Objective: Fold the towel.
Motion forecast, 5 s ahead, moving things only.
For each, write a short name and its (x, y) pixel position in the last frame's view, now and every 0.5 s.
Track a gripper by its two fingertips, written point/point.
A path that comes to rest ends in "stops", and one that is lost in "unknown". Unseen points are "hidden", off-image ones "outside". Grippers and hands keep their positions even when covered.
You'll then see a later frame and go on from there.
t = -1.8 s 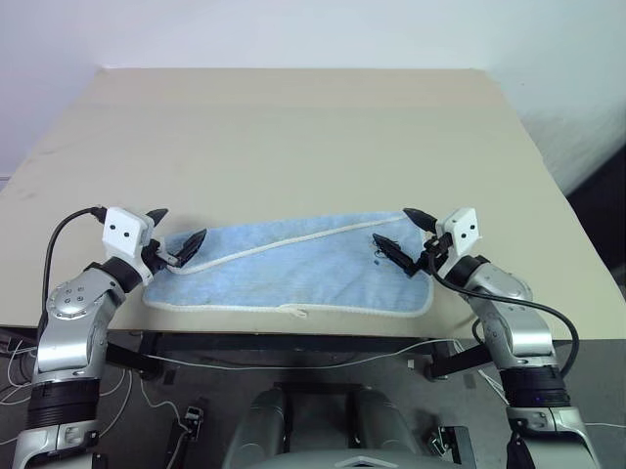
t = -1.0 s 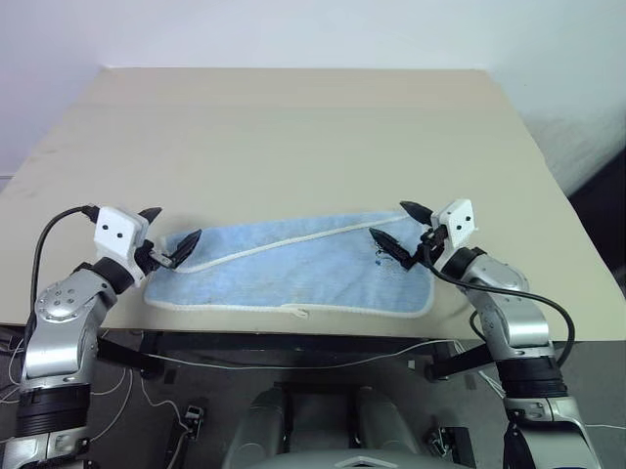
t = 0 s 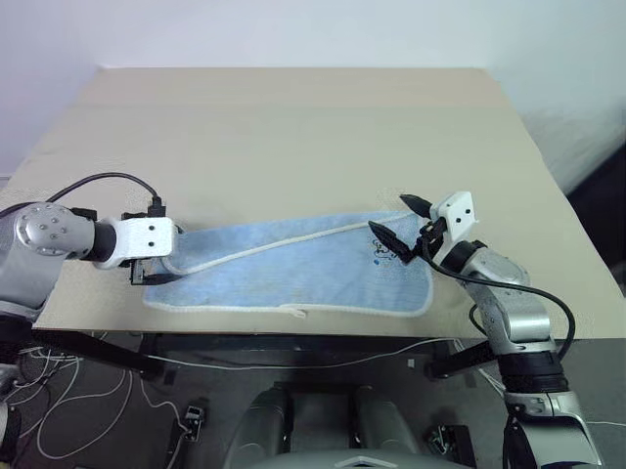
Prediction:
light blue towel: (296, 266) (296, 266) (296, 266) (296, 266) (296, 266) (295, 265) (294, 265) (293, 265) (291, 265) (294, 238) (301, 172)
left gripper: (185, 233)/(184, 277) (180, 239)/(172, 284) (183, 244)/(178, 277) (186, 250)/(183, 267) (186, 246)/(186, 250) (186, 230)/(186, 234) (186, 219)/(186, 224) (186, 223)/(186, 227) (186, 227)/(186, 231) (175, 199)/(175, 203) (149, 126)/(149, 131)
right gripper: (399, 195)/(368, 221) (396, 194)/(368, 222) (394, 195)/(366, 222) (393, 194)/(364, 222) (392, 192)/(363, 220) (417, 184)/(390, 218) (427, 178)/(406, 217) (415, 180)/(401, 218) (404, 198)/(399, 215) (415, 180)/(415, 184) (454, 107)/(454, 111)

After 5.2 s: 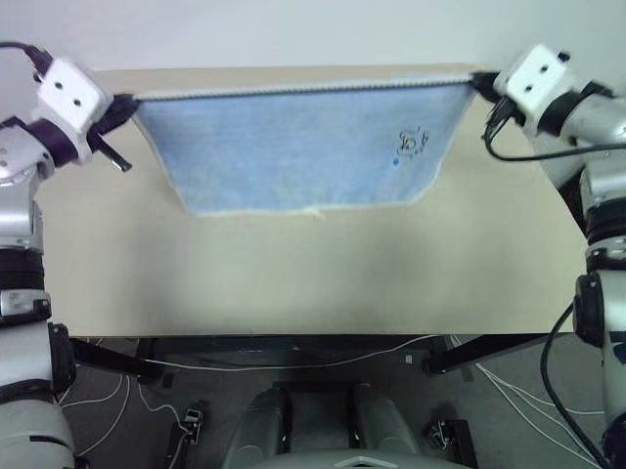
light blue towel: (303, 146) (303, 185) (298, 254) (299, 243) (300, 237) (300, 237) (300, 237) (300, 237) (300, 237) (300, 237) (316, 237)
left gripper: (138, 97)/(139, 102) (148, 187)/(148, 191) (136, 276)/(137, 280) (161, 223)/(162, 227) (158, 201)/(170, 210) (140, 187)/(170, 205) (181, 200)/(208, 231) (247, 223)/(266, 260) (251, 215)/(271, 253) stops
right gripper: (469, 77)/(469, 82) (465, 191)/(465, 195) (457, 287)/(456, 293) (435, 229)/(434, 234) (441, 201)/(432, 216) (463, 182)/(441, 214) (441, 221)/(436, 240) (415, 257)/(422, 269) (401, 235)/(411, 265) (411, 235)/(417, 261) (429, 227)/(433, 239)

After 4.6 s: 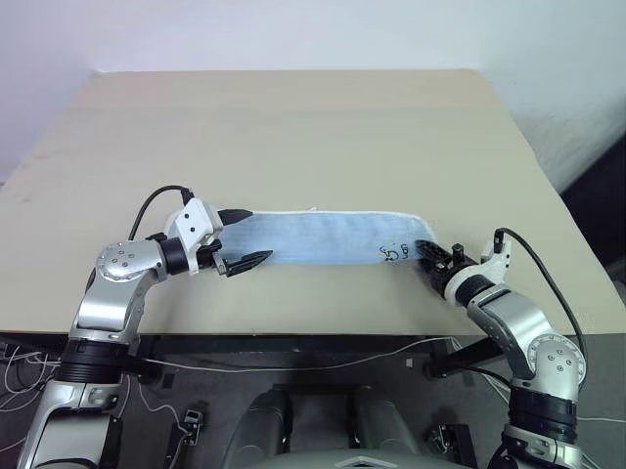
light blue towel: (300, 237) (320, 237) (325, 236) (319, 237) (313, 238) (310, 238) (310, 238) (310, 238) (311, 238) (311, 238) (299, 236)
left gripper: (253, 213)/(273, 251) (254, 212)/(273, 251) (257, 211)/(277, 249) (257, 212)/(277, 250) (257, 213)/(278, 251) (247, 218)/(265, 251) (234, 230)/(244, 255) (222, 241)/(222, 260) (226, 239)/(220, 256) (239, 236)/(234, 246) (227, 225)/(225, 229)
right gripper: (415, 241)/(419, 259) (433, 223)/(436, 234) (417, 208)/(419, 215) (388, 213)/(383, 224) (359, 219)/(348, 232) (361, 203)/(348, 216) (354, 198)/(346, 207) (347, 194)/(344, 199) (348, 189)/(347, 192) (350, 202)/(349, 205) (355, 207)/(353, 210)

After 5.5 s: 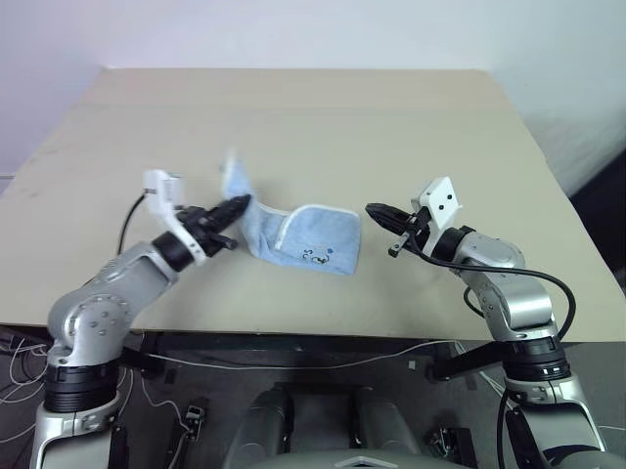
light blue towel: (291, 232) (318, 238) (319, 238) (322, 238) (325, 238) (323, 240) (321, 241) (316, 242) (313, 241) (312, 238) (410, 203)
left gripper: (249, 195)/(250, 199) (344, 251)/(344, 254) (341, 246)/(345, 252) (334, 227)/(348, 242) (292, 197)/(300, 203) (270, 195)/(275, 200) (248, 193)/(249, 196) (244, 217)/(245, 220) (246, 224)/(247, 227) (251, 226)/(251, 229) (267, 231)/(268, 234)
right gripper: (367, 205)/(366, 208) (380, 201)/(380, 203) (389, 201)/(388, 204) (386, 200)/(385, 203) (353, 197)/(352, 201) (367, 207)/(359, 212) (381, 217)/(366, 223) (346, 233)/(351, 241) (328, 238)/(333, 244) (329, 234)/(333, 239) (423, 201)/(426, 208)

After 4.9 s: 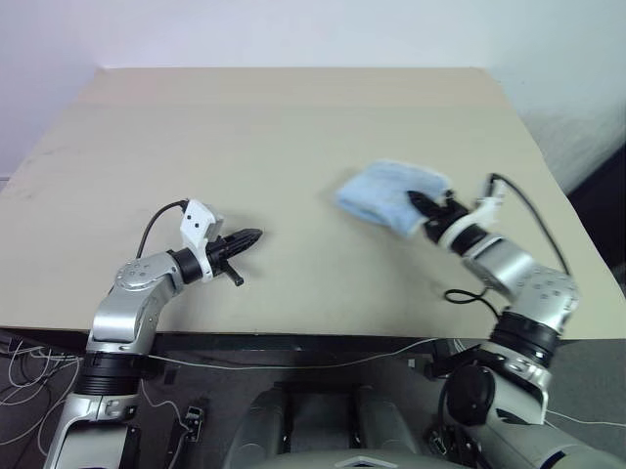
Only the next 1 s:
light blue towel: (393, 197) (476, 227) (476, 229)
left gripper: (261, 231)/(262, 234) (292, 234)/(293, 237) (297, 235)/(298, 238)
right gripper: (407, 191)/(410, 198) (489, 240)/(491, 247) (500, 228)/(499, 254)

